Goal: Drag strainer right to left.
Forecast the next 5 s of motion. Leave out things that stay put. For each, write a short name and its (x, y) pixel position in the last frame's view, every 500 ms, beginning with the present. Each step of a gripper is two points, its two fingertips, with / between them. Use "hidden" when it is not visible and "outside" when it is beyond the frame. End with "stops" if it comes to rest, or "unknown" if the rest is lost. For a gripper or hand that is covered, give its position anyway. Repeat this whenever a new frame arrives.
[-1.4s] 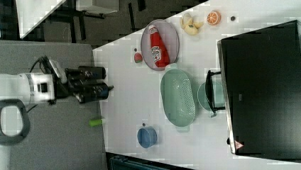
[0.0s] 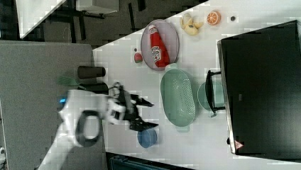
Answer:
green oval strainer: (178, 98) (178, 98) (177, 98) (175, 98) (174, 98) (160, 101) (149, 102) (140, 103) (134, 105) (128, 106) (124, 107)
black robot gripper: (154, 105)/(159, 125) (169, 93)/(172, 112) (171, 87)/(174, 106) (172, 89)/(174, 107) (173, 90)/(174, 108) (161, 95)/(163, 112) (150, 97)/(151, 113) (142, 96)/(143, 111) (135, 98)/(136, 113) (129, 100)/(130, 114) (119, 97)/(121, 112)

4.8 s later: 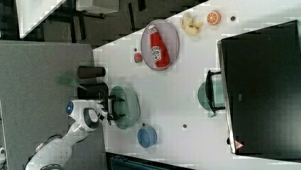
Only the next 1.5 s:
black robot gripper: (125, 101)/(126, 115) (110, 92)/(115, 107) (95, 83)/(104, 100) (80, 74)/(94, 92)

